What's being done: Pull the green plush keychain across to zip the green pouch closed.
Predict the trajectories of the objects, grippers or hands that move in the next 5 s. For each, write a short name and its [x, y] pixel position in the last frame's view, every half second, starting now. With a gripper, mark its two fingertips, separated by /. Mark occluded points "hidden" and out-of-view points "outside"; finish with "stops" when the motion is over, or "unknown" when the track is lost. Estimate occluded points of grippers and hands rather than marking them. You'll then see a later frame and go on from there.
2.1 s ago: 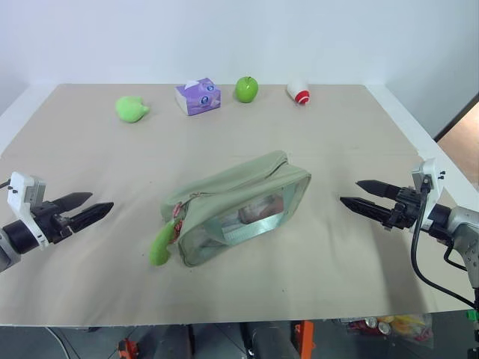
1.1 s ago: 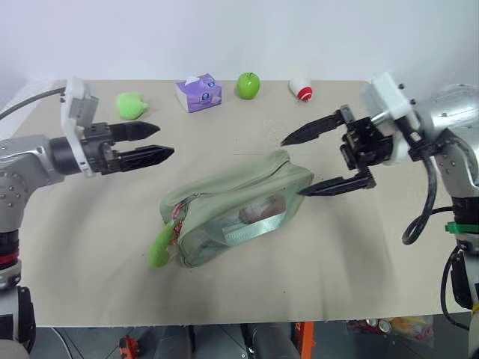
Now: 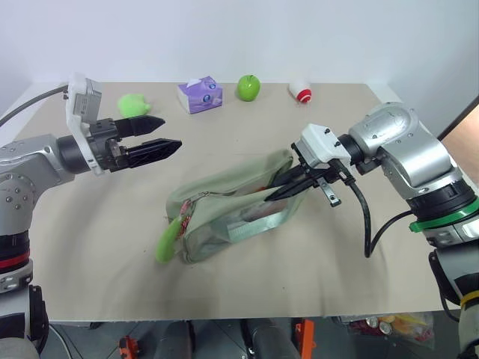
green zippered pouch: [235, 206] [244, 190] [256, 171] [255, 178] [260, 179] [260, 179] [259, 179] [258, 177] stops
green plush keychain: [169, 239] [177, 200] [186, 152] [185, 161] [186, 162] [186, 162] [186, 161] [186, 160] [185, 161] stops
left gripper: [165, 121]/[182, 143] [161, 119]/[178, 140] [157, 122]/[174, 144] [157, 149]/[167, 180] [163, 152]/[173, 181] [150, 154]/[162, 174] [148, 153]/[162, 172] [145, 153]/[162, 168] [157, 156]/[176, 161] [165, 162]/[182, 168] [174, 161]/[189, 166]
right gripper: [265, 188]/[264, 200] [270, 169]/[265, 182] [274, 149]/[267, 164] [270, 155]/[266, 172] [272, 152]/[278, 178] [328, 141]/[329, 165] [326, 153]/[325, 173] [318, 171]/[314, 176] [316, 171]/[311, 176] stops

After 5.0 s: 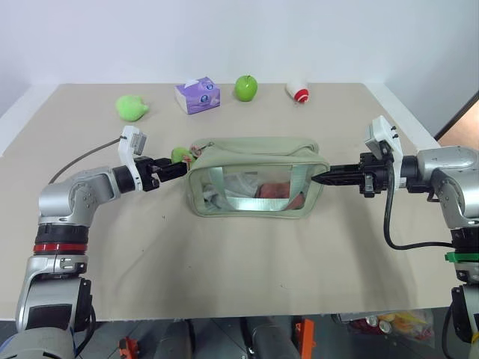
green plush keychain: [183, 158] [181, 153] [217, 96] [262, 134] [260, 150] stops
left gripper: [174, 161]/[189, 166] [171, 151]/[184, 156] [209, 82]/[218, 93] [264, 109]/[263, 132] [249, 97]/[255, 140] [192, 76]/[208, 115] [169, 156]/[179, 184] [186, 167]/[193, 184] [189, 170]/[195, 175] [190, 168]/[196, 174] [192, 167]/[198, 172]
right gripper: [315, 174]/[311, 179] [315, 174]/[311, 179] [314, 172]/[310, 177] [314, 174]/[310, 178] [314, 173]/[310, 178] [312, 171]/[308, 176] [310, 171]/[305, 177] [310, 172]/[305, 178] [311, 174]/[306, 179] [296, 150]/[293, 170] [282, 126]/[281, 161]

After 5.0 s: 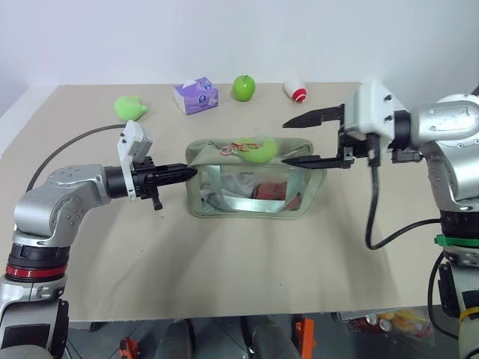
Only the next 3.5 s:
green plush keychain: [256, 150] [256, 150] [256, 150] [253, 147] [272, 123] [296, 145] [306, 176] [316, 207]
right gripper: [282, 126]/[281, 161] [270, 128]/[273, 163] [257, 135]/[262, 169] [263, 146]/[265, 155] [284, 114]/[285, 125] [304, 138]/[305, 148] [309, 172]/[311, 180] [315, 206]/[317, 212]

